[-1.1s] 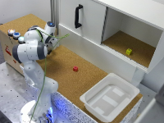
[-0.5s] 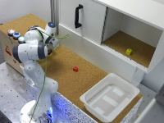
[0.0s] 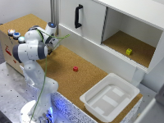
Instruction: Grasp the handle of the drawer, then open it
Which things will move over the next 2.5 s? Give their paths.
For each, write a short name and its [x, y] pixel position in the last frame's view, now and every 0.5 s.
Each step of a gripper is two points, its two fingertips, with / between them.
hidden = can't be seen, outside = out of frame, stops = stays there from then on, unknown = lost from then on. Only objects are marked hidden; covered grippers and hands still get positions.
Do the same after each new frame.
wooden drawer with black handle: [33, 43] [33, 44] [35, 45] [37, 47] [38, 48] [40, 50]
gripper: [48, 46]/[46, 45] [49, 47]/[47, 45] [51, 48]/[49, 46] [53, 49]/[52, 48] [56, 51]/[54, 49] [58, 53]/[56, 51]

